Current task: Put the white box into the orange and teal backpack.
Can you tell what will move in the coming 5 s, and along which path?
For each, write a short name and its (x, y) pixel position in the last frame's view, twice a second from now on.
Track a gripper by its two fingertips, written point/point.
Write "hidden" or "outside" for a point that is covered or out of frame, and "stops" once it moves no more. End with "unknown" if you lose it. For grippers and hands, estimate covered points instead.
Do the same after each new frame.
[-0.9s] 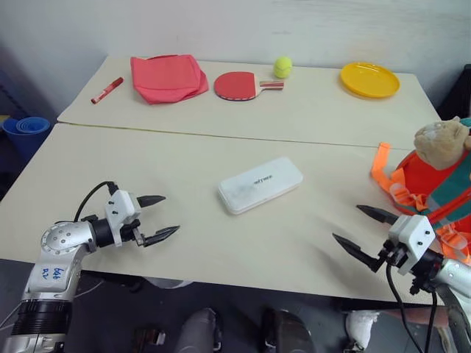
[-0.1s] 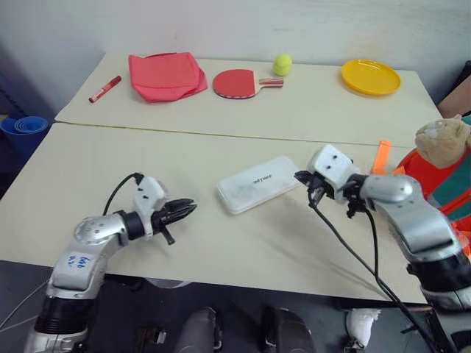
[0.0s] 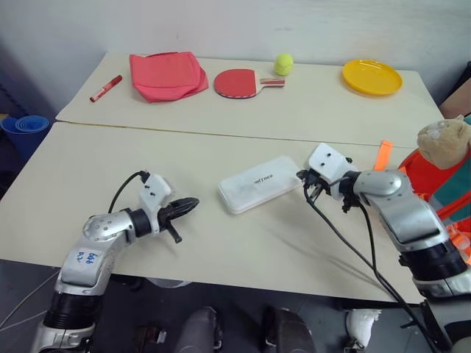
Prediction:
white plastic box: (260, 185) (260, 185) (258, 197) (264, 222) (266, 227) (266, 227) (255, 229) (255, 228) (249, 203) (240, 199) (232, 197)
orange and teal backpack: (442, 188) (442, 188) (442, 188) (442, 188) (442, 188) (442, 188) (442, 188) (442, 188) (442, 188) (441, 186) (439, 176)
beige plush zipper charm: (442, 143) (442, 143) (442, 143) (442, 143) (442, 143) (442, 143) (442, 143) (442, 143) (442, 143) (440, 142) (428, 133)
left gripper: (197, 199)/(199, 201) (211, 198)/(213, 201) (212, 206)/(214, 209) (212, 222)/(214, 224) (208, 225)/(206, 227) (224, 217)/(217, 223) (243, 217)/(235, 226) (243, 225)/(239, 230) (232, 210)/(230, 213) (221, 209)/(219, 206) (214, 208)/(213, 204)
right gripper: (297, 173)/(296, 175) (291, 160)/(290, 163) (299, 185)/(299, 188) (313, 230)/(312, 233) (326, 237)/(325, 240) (316, 226)/(316, 228) (303, 225)/(302, 228) (306, 232)/(305, 234) (369, 230)/(356, 242) (439, 242)/(436, 248) (420, 182)/(411, 187)

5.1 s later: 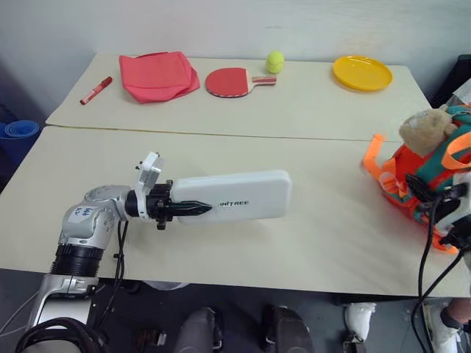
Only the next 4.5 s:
white plastic box: (230, 196) (204, 179) (202, 162) (258, 148) (293, 152) (357, 179) hidden hidden hidden hidden
orange and teal backpack: (439, 174) (383, 171) (372, 185) (374, 193) (378, 193) (377, 196) (369, 197) (371, 192) (369, 192) (367, 192)
beige plush zipper charm: (426, 132) (321, 145) (315, 175) (325, 189) (322, 188) (319, 195) (310, 199) (316, 193) (292, 176) (263, 157)
left gripper: (213, 207)/(211, 204) (189, 190)/(187, 187) (186, 175)/(184, 173) (234, 163)/(232, 159) (265, 160)/(265, 153) (322, 184)/(327, 175) (266, 175)/(271, 142) (274, 216)/(286, 168) (273, 195)/(279, 158) (257, 167)/(258, 148)
right gripper: (417, 171)/(405, 175) (316, 193)/(307, 199) (332, 225)/(326, 231) (344, 235)/(339, 241) (339, 236)/(334, 242) (333, 234)/(328, 240) (331, 234)/(326, 240) (336, 227)/(330, 232) stops

